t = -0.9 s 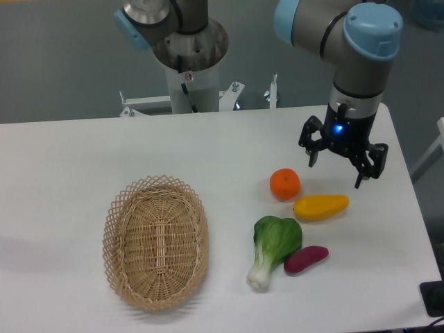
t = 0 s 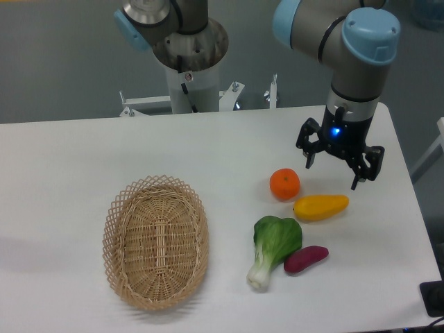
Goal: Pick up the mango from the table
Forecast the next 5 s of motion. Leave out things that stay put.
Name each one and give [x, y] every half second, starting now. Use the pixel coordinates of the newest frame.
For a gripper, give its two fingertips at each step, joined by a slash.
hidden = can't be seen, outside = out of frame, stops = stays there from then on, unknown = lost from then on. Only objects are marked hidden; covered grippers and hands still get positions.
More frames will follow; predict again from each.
yellow mango: [321, 207] [321, 207] [321, 207] [321, 207] [321, 207] [321, 207] [321, 207] [321, 210] [323, 211] [324, 215] [316, 217]
gripper: [352, 186]/[311, 167] [350, 188]/[309, 169] [349, 190]/[310, 171] [358, 212]/[329, 184] [354, 210]/[334, 179] [343, 218]/[321, 190] [336, 220]/[315, 193] [331, 218]/[316, 200] [330, 215]/[320, 203] [335, 221]/[324, 209] [329, 222]/[313, 212]

